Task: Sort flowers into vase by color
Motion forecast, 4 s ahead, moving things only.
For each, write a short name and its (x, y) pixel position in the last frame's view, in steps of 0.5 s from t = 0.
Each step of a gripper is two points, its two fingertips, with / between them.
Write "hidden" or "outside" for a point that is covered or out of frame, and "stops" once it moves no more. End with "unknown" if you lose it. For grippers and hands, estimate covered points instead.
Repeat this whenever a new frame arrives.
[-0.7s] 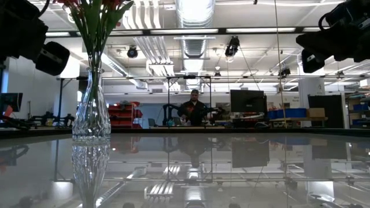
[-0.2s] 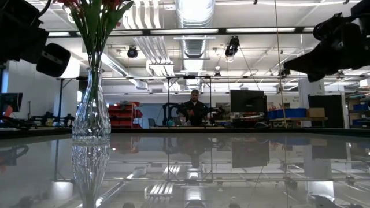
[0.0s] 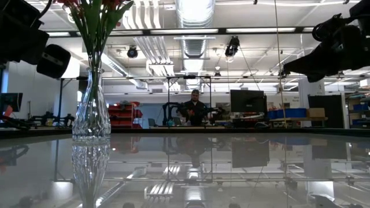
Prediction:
robot's left gripper: (41, 36)/(41, 36) (41, 40)/(41, 40) (41, 44)/(41, 44) (41, 48)/(41, 48) stops

